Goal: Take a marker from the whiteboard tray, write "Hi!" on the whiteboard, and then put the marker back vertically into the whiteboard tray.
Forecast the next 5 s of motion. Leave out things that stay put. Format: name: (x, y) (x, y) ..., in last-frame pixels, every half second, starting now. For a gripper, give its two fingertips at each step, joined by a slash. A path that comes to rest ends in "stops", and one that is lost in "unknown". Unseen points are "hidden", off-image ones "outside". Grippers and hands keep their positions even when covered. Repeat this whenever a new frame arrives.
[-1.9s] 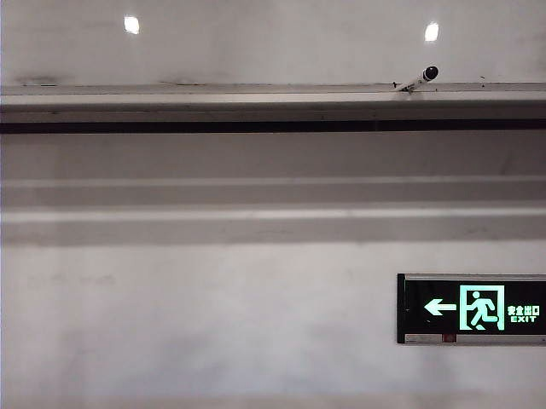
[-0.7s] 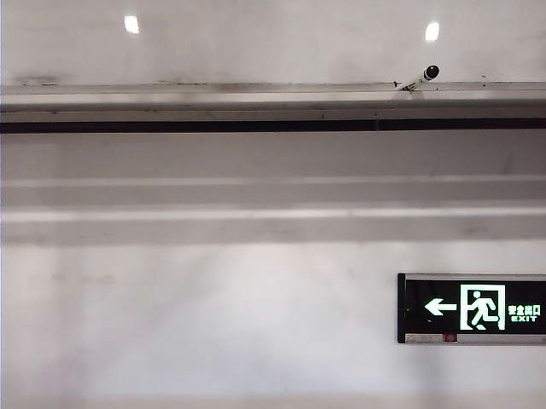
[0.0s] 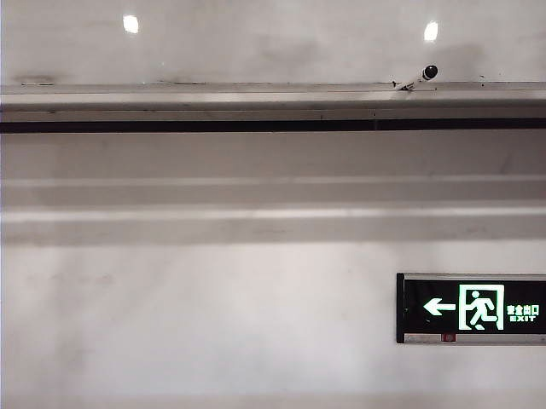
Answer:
robot's right gripper: outside outside (392, 9)/(445, 17) (392, 54)/(441, 59) (392, 81)/(429, 83) (400, 87)/(437, 90) (395, 82)/(427, 85) (403, 90)/(416, 91) (414, 82)/(421, 83) outside outside

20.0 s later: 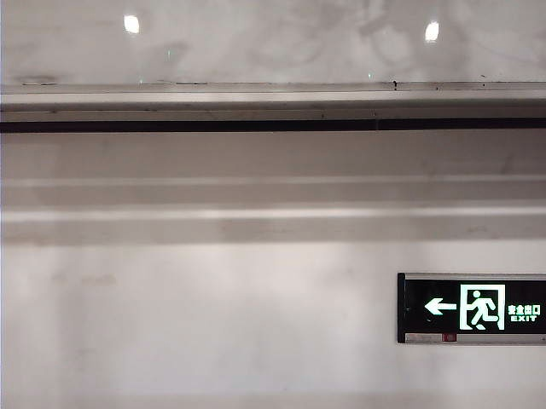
white marker with black ends: hidden hidden hidden hidden hidden hidden (438, 0) (424, 36) (415, 67) (414, 78) (411, 80)
robot's right gripper: outside outside outside outside outside outside outside (422, 41)/(429, 42) (409, 75)/(417, 75) (405, 85)/(412, 85) (398, 91)/(412, 92)

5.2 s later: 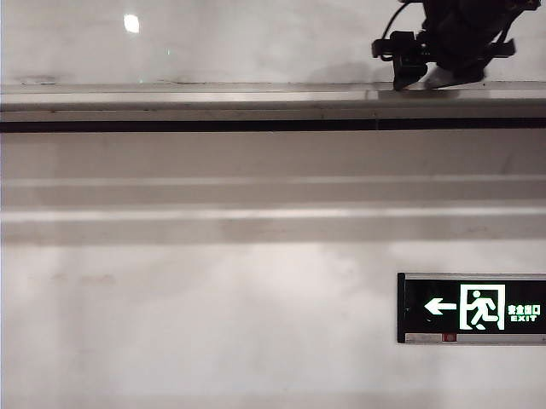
robot's left gripper: outside outside outside outside outside (6, 25)/(6, 25) outside outside stops
robot's right gripper: (388, 90)/(415, 92) (393, 39)/(426, 42) outside outside outside outside outside outside outside outside outside

